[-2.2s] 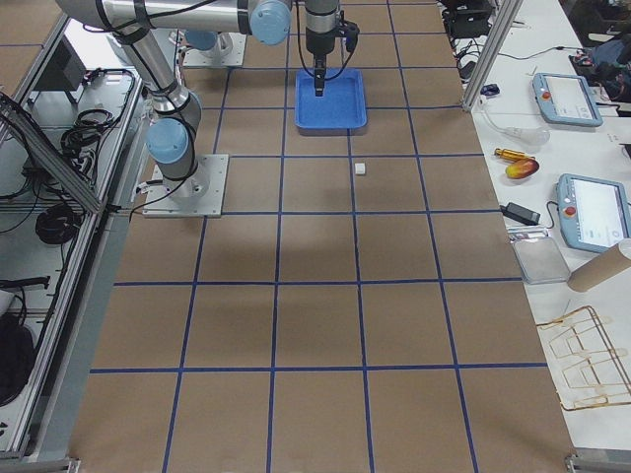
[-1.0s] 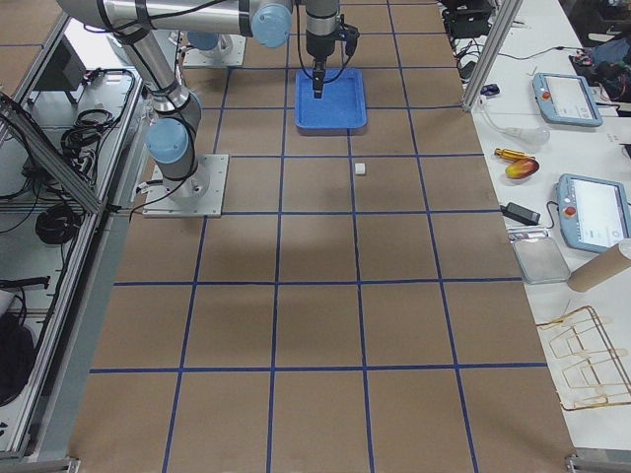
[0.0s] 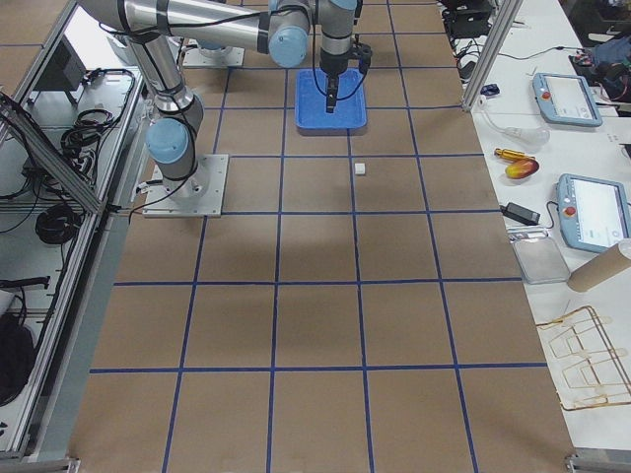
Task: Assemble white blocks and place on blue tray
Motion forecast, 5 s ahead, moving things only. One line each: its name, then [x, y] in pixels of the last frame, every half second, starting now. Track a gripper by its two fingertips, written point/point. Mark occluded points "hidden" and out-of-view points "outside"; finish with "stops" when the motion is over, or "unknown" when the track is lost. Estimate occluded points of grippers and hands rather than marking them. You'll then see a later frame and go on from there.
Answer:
white block: hidden hidden [346, 36] [346, 36] [346, 36] [346, 37] [347, 37] [348, 37] [346, 45] [340, 62] [335, 79]
robot's left gripper: [354, 16]/[354, 27] [353, 22]/[352, 33] [353, 29]/[353, 40] [350, 32]/[350, 44] [345, 33]/[346, 44] [346, 36]/[347, 45] [347, 39]/[348, 44] [349, 38]/[350, 42] [348, 41]/[348, 45] [342, 57]/[342, 61] [335, 76]/[336, 81]
robot's right gripper: [332, 94]/[331, 114] [348, 115]/[357, 137] [352, 132]/[372, 151] [350, 149]/[376, 160] [350, 158]/[376, 166] [352, 168]/[378, 173] [352, 167]/[377, 171] [355, 166]/[380, 168] [352, 169]/[376, 170] [348, 169]/[370, 171] [349, 169]/[368, 171]

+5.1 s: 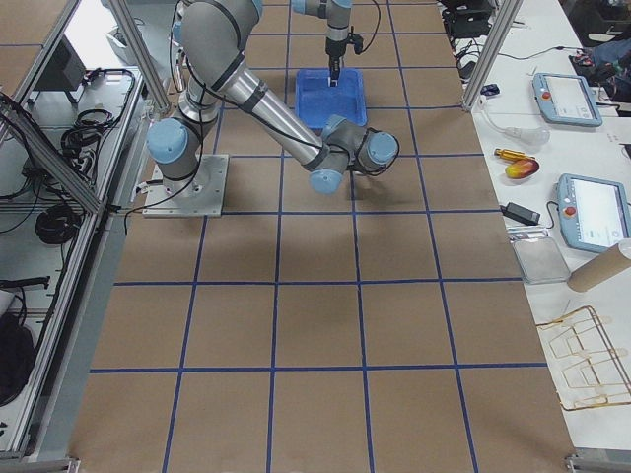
robot's left gripper: [333, 80]/[334, 85] [328, 94]/[329, 99] [325, 99]/[326, 105] [327, 91]/[330, 103] [333, 76]/[337, 88] [328, 80]/[329, 87] [326, 88]/[326, 88] [324, 92]/[324, 92] stops
robot's right gripper: [350, 170]/[366, 171] [353, 172]/[362, 173] [355, 168]/[364, 169] [352, 148]/[362, 149] [343, 129]/[352, 130] [335, 110]/[344, 110] [329, 104]/[338, 104] [327, 107]/[335, 108] [325, 108]/[334, 109] stops

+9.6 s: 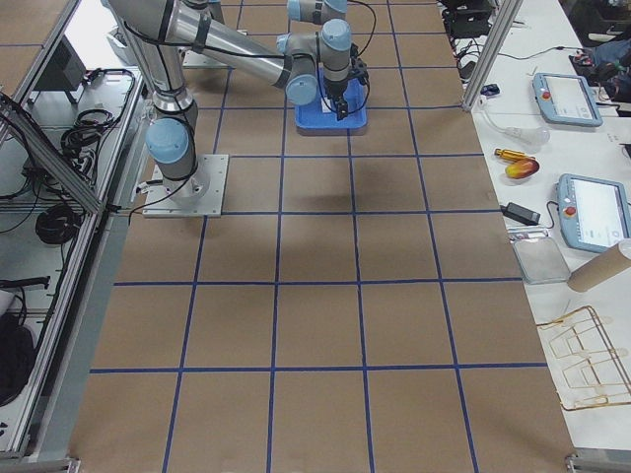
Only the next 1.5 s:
robot's left gripper: [330, 93]/[330, 93] [340, 63]/[341, 64] [345, 12]/[345, 15] outside
robot's right gripper: [332, 99]/[340, 119] [340, 87]/[341, 108] [332, 78]/[329, 97] [324, 70]/[320, 89]

